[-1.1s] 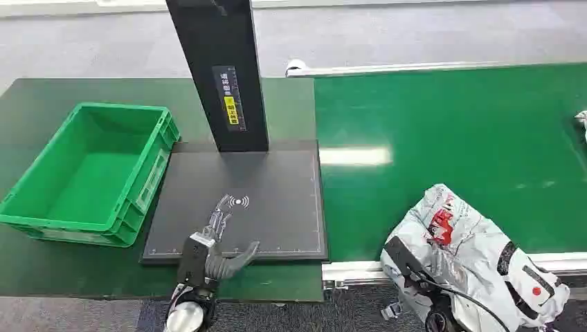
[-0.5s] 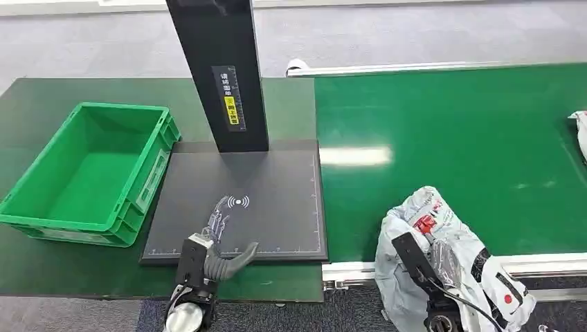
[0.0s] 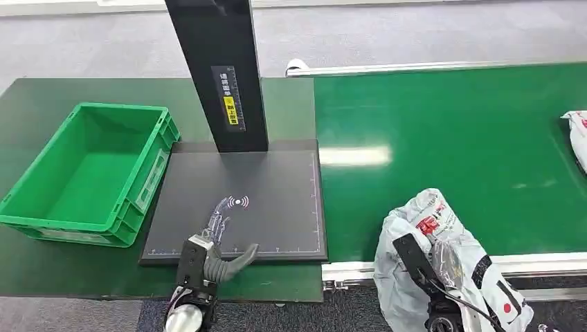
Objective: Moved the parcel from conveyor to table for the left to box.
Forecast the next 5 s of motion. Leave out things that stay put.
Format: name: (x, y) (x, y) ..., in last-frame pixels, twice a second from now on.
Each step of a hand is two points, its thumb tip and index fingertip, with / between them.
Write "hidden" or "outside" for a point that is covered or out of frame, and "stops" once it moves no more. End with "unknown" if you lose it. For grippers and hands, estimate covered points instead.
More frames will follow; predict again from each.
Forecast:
large crumpled white parcel: (443, 271) (451, 235) (401, 174) (351, 168) (242, 191) (243, 202) (264, 201) (270, 202) stops
small flat white parcel: (581, 142) (580, 148) (579, 152) (577, 155) (574, 158) (570, 161) (566, 162) (560, 164) (554, 165) (548, 165) (540, 166)
left robot hand: (256, 245)/(232, 197) (225, 229)/(168, 184) (202, 224)/(122, 174) (186, 223)/(90, 171) (182, 225)/(74, 170) (192, 231)/(92, 171) (225, 237)/(138, 167) (232, 238)/(147, 168) (241, 239)/(177, 177) (254, 242)/(212, 189) (248, 221)/(222, 173)
right robot hand: (423, 251)/(431, 235) (462, 233)/(475, 217) (379, 197)/(383, 173) (326, 193)/(324, 169) (213, 220)/(197, 200) (207, 231)/(190, 212) (217, 205)/(195, 161) (228, 194)/(203, 147) (297, 202)/(307, 155) (379, 221)/(424, 179) (390, 246)/(438, 203)

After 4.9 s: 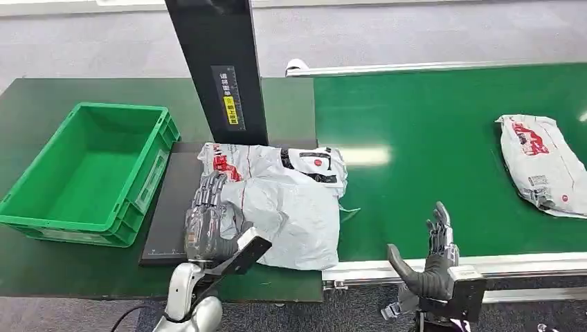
large crumpled white parcel: (271, 204) (270, 202) (268, 200) (267, 205) (256, 219) (127, 168) (38, 125) (32, 139) (30, 132) (28, 127) (25, 129)
small flat white parcel: (541, 166) (536, 167) (531, 168) (524, 169) (518, 169) (509, 169) (501, 169) (495, 169) (487, 169) (479, 169) (471, 170)
left robot hand: (249, 222)/(221, 172) (244, 214)/(226, 178) (240, 208)/(230, 183) (231, 218)/(225, 198) (205, 236)/(198, 213) (97, 212)/(81, 185) (11, 161)/(0, 142) outside outside (52, 134)/(3, 105) (16, 118)/(0, 105)
right robot hand: (391, 246)/(438, 203) (386, 247)/(434, 204) (382, 249)/(429, 205) (382, 251)/(427, 207) (394, 251)/(442, 210) (380, 240)/(427, 194) (365, 243)/(409, 194) (362, 241)/(406, 191) (365, 240)/(409, 192) (365, 240)/(408, 193) (358, 241)/(399, 192)

